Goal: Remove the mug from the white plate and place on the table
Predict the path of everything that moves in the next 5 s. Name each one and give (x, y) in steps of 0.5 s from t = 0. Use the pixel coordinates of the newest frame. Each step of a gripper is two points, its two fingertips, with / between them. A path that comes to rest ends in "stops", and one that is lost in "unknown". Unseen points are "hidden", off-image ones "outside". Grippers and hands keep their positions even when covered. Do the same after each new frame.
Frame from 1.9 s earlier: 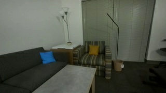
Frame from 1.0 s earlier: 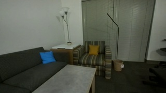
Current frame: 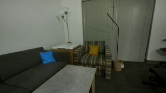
black robot gripper: outside outside outside outside outside (9, 72)/(0, 72) (12, 69)/(0, 69) (27, 79)/(12, 78) (36, 90)/(22, 88) (37, 92)/(23, 91) (41, 92)/(28, 92)

